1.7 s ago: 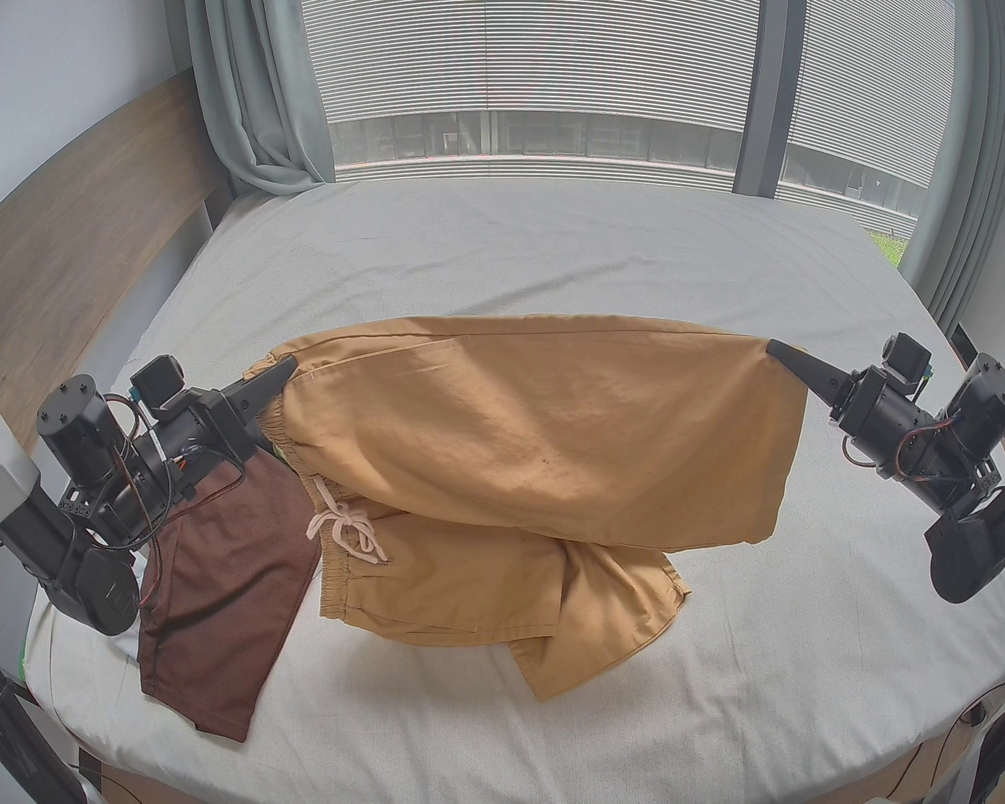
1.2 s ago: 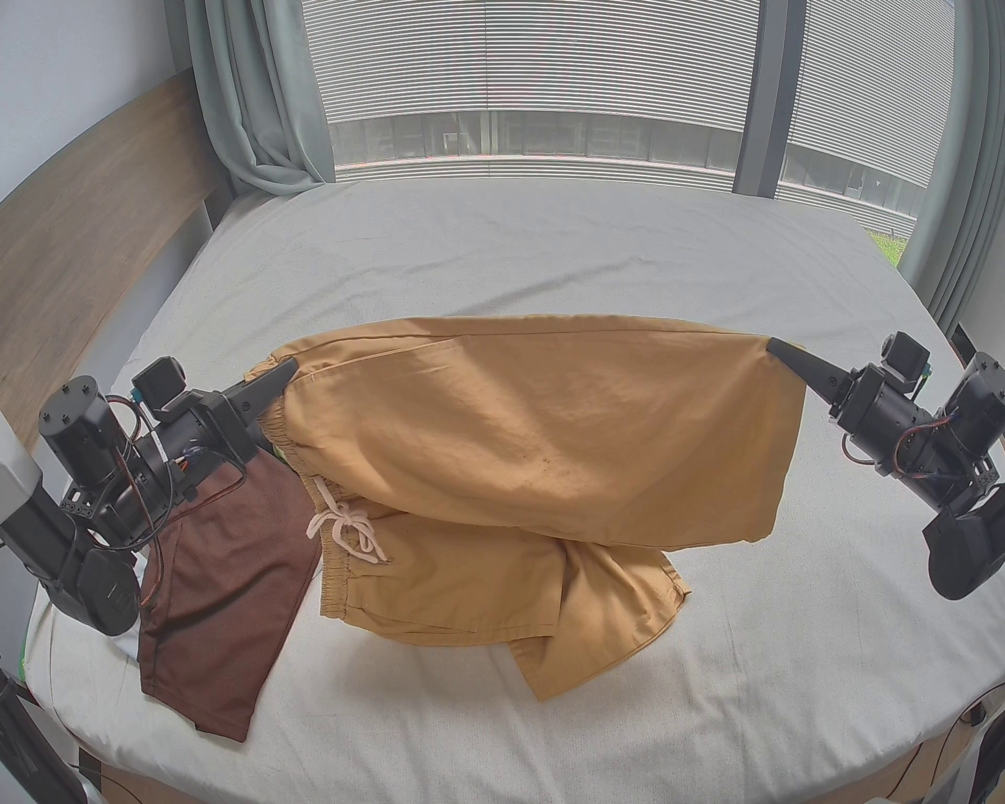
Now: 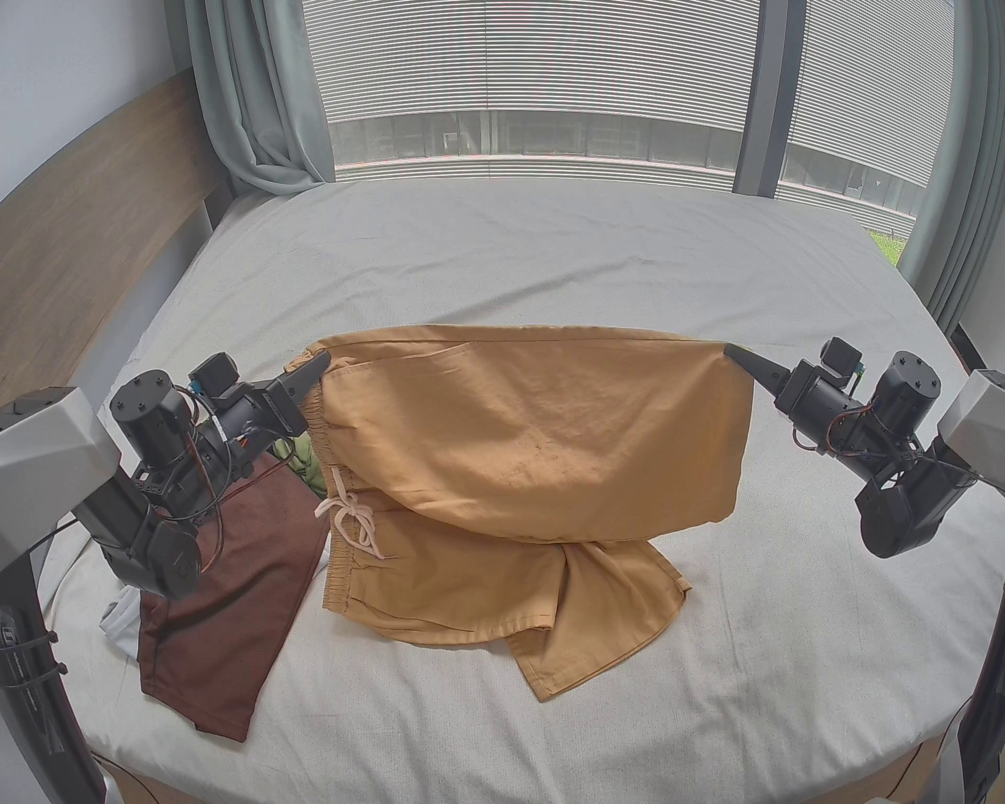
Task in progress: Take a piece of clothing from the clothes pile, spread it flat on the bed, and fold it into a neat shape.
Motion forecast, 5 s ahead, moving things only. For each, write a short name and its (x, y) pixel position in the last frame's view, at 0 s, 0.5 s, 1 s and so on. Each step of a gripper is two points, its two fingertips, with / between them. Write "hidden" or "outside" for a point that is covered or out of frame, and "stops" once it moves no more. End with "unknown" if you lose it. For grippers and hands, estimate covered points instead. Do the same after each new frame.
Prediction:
tan drawstring shorts: (521, 487) (520, 490) (519, 494) (517, 501) (513, 513) (510, 524) stops
robot's left gripper: (324, 355)/(326, 354) (338, 348)/(341, 348) (349, 353)/(351, 352) (351, 361)/(356, 360) (343, 389)/(380, 369) (332, 439)/(372, 415) (306, 479)/(349, 468) (296, 518)/(344, 520) (298, 540)/(347, 543) stops
robot's right gripper: (729, 344)/(730, 345) (710, 344)/(711, 345) (691, 353)/(692, 353) (687, 361)/(688, 362) (683, 373)/(702, 384) (693, 424)/(718, 430) (705, 484)/(736, 478) (697, 530)/(730, 519) (685, 563)/(720, 553) (664, 592)/(700, 582) (672, 580)/(674, 579)

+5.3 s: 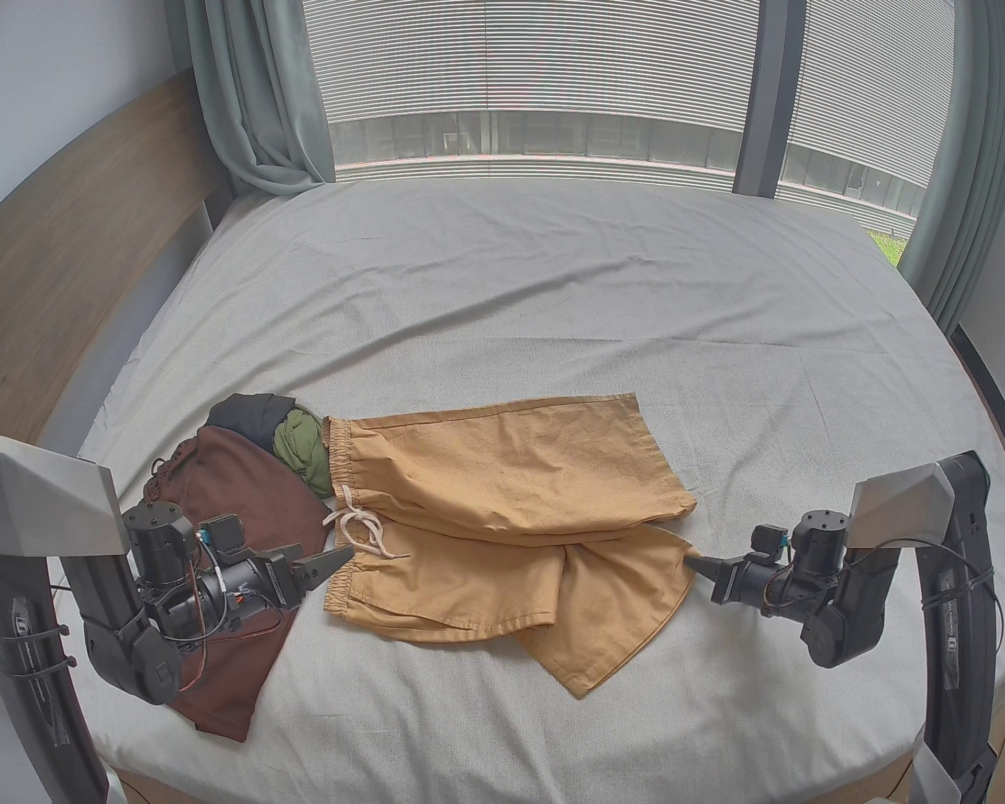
robot's left gripper: (302, 546)/(351, 549) (304, 550)/(353, 553) (305, 558)/(353, 561) (310, 591)/(358, 593) (319, 607)/(366, 607) (326, 605)/(371, 600) (350, 604)/(356, 604) stops
robot's right gripper: (691, 549)/(693, 548) (699, 518)/(701, 518) (682, 521)/(710, 519) (672, 537)/(712, 530) (673, 528)/(713, 521) (673, 526)/(713, 519) (672, 534)/(712, 526) (644, 620)/(686, 602) (624, 674)/(667, 655) (600, 676)/(644, 660) (622, 667)/(626, 665)

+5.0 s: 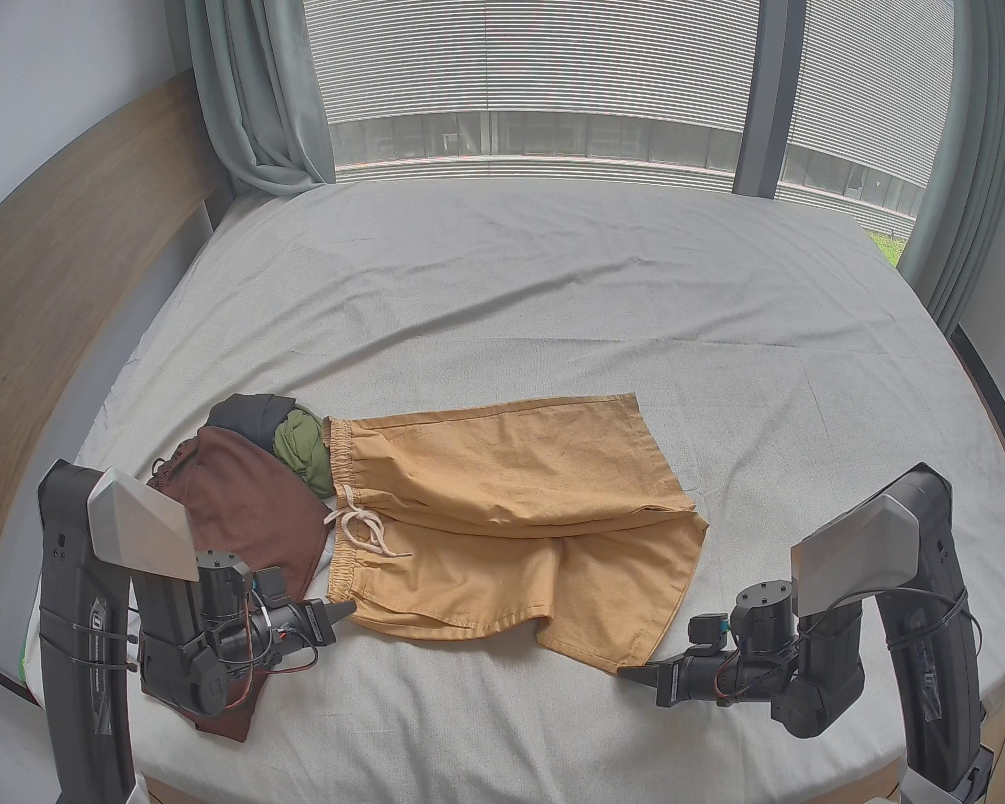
tan drawstring shorts: (515, 526) (516, 532) (517, 542) (517, 556) (517, 562) (517, 562) (515, 555) (513, 547) (511, 535) (508, 514) (508, 499)
robot's left gripper: (350, 603)/(353, 602) (348, 602)/(351, 602) (333, 615)/(336, 615) (324, 649)/(327, 649) (323, 673)/(326, 674) (322, 674)/(325, 675) (318, 641)/(321, 641) (316, 622)/(319, 623) (314, 592)/(317, 592) (309, 573)/(312, 573) (304, 542)/(307, 542)
robot's right gripper: (622, 667)/(626, 665) (638, 677)/(640, 676) (693, 678)/(696, 677) (718, 681)/(721, 680) (720, 680)/(723, 679) (723, 680)/(726, 679) (727, 647)/(729, 646) (731, 632)/(733, 630) (738, 603)/(741, 602) (744, 552)/(746, 551) (740, 505)/(742, 505)

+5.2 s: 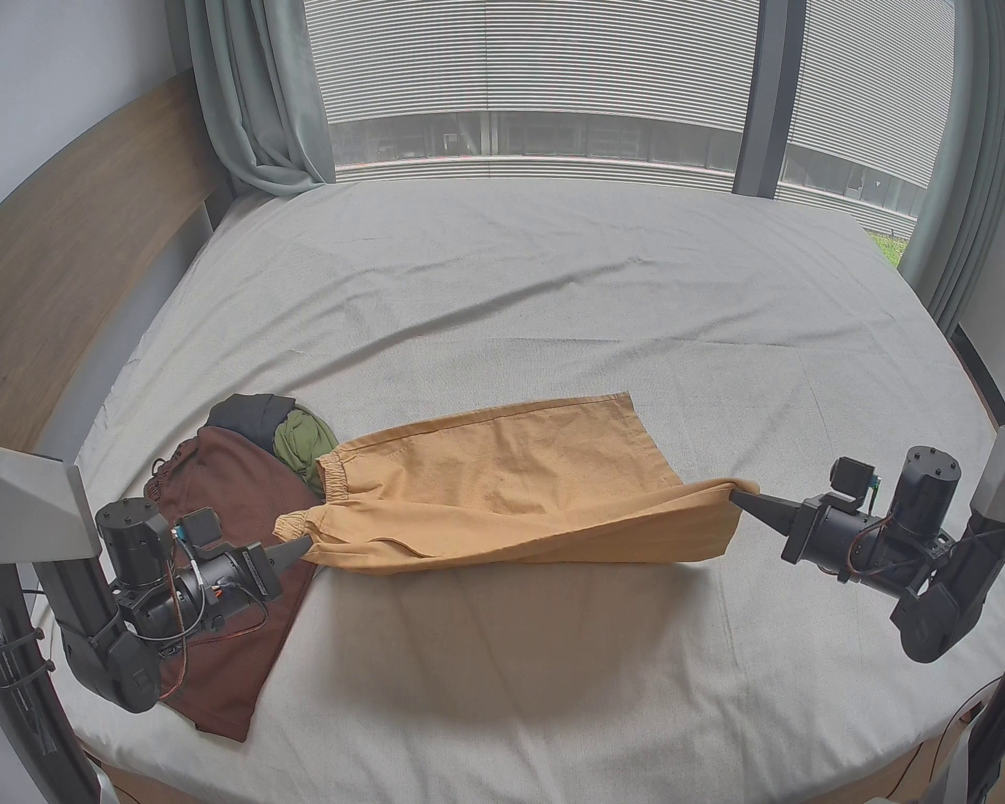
robot's left gripper: (304, 539)/(307, 538) (300, 523)/(304, 522) (304, 513)/(306, 511) (309, 496)/(312, 495) (317, 480)/(320, 478) (324, 465)/(326, 464) (324, 460)/(327, 458) (315, 463)/(346, 449) (302, 462)/(342, 438) (287, 445)/(326, 419) (281, 433)/(325, 417)
robot's right gripper: (733, 490)/(735, 490) (718, 447)/(720, 447) (706, 401)/(708, 402) (698, 389)/(700, 390) (682, 374)/(685, 375) (670, 376)/(672, 377) (653, 384)/(655, 385) (645, 382)/(652, 385) (627, 374)/(662, 387) (632, 380)/(667, 387) (657, 402)/(687, 406)

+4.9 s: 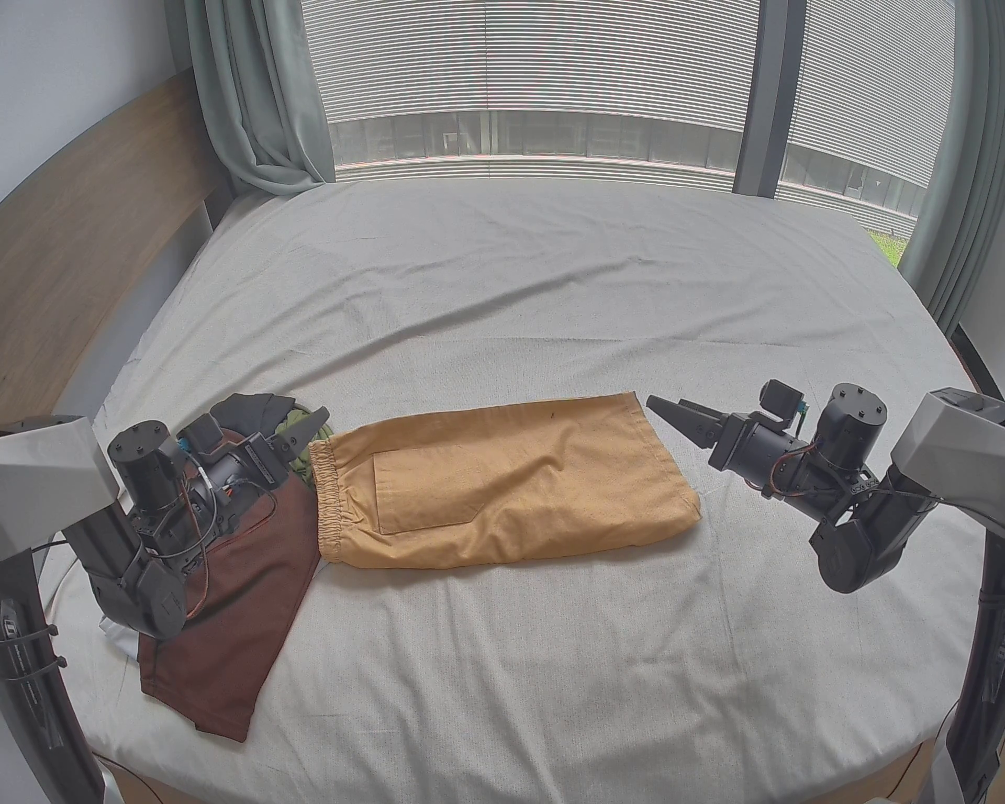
robot's left gripper: (282, 434)/(325, 415) (277, 437)/(323, 426) (280, 464)/(330, 465) (283, 473)/(333, 474) (283, 486)/(335, 492) (283, 493)/(335, 502) (281, 494)/(333, 502) (273, 490)/(325, 496) stops
robot's right gripper: (654, 399)/(685, 402) (664, 409)/(693, 414) (649, 443)/(680, 447) (644, 455)/(678, 462) (639, 480)/(675, 488) (626, 513)/(665, 522) (621, 538)/(661, 548) (602, 537)/(642, 549) (582, 510)/(618, 529) (589, 518)/(607, 528) (595, 533)/(597, 534)

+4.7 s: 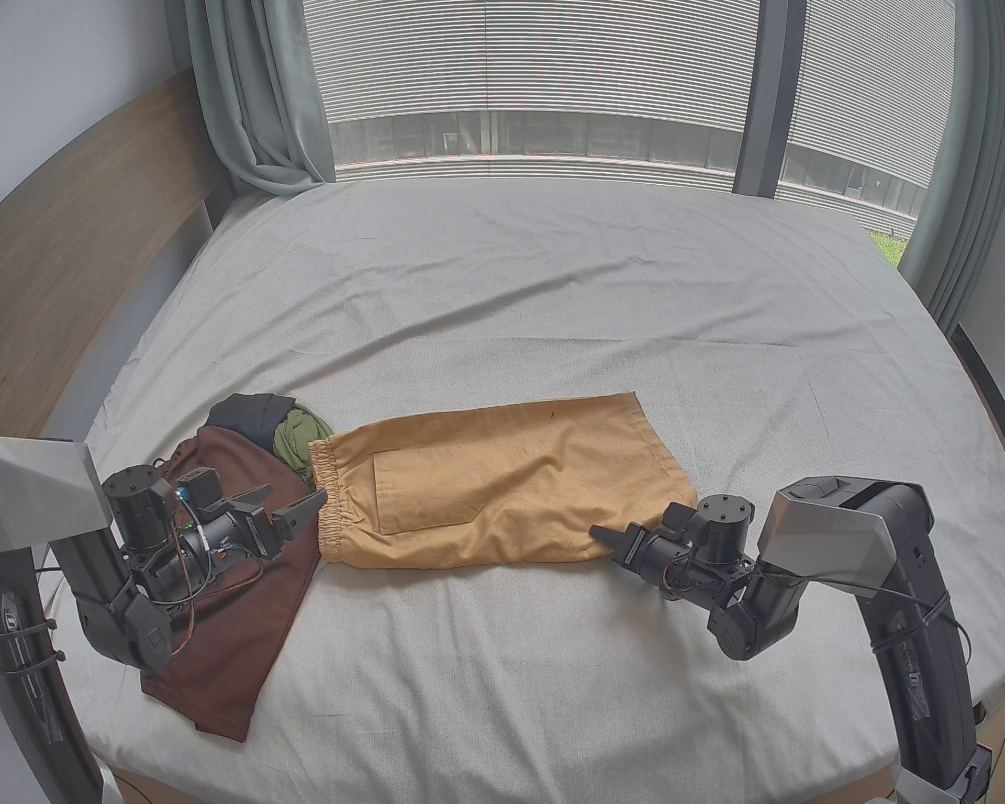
tan drawstring shorts: (506, 487) (507, 490) (516, 501) (531, 523) (556, 562) (566, 581) stops
robot's left gripper: (270, 486)/(322, 492) (269, 487)/(321, 493) (271, 491)/(323, 497) (272, 491)/(323, 495) (283, 487)/(331, 492) (307, 505)/(348, 518) (324, 529)/(362, 544) (338, 558)/(376, 573) (342, 578)/(379, 590) (354, 603)/(390, 608) (366, 613)/(406, 609)
robot's right gripper: (595, 527)/(597, 528) (595, 542)/(598, 543) (606, 548)/(608, 548) (626, 583)/(629, 584) (659, 638)/(662, 637) (654, 652)/(679, 648) (642, 706)/(692, 689) (621, 655)/(665, 630) (613, 608)/(653, 584) (619, 601)/(659, 578) (612, 613)/(653, 590)

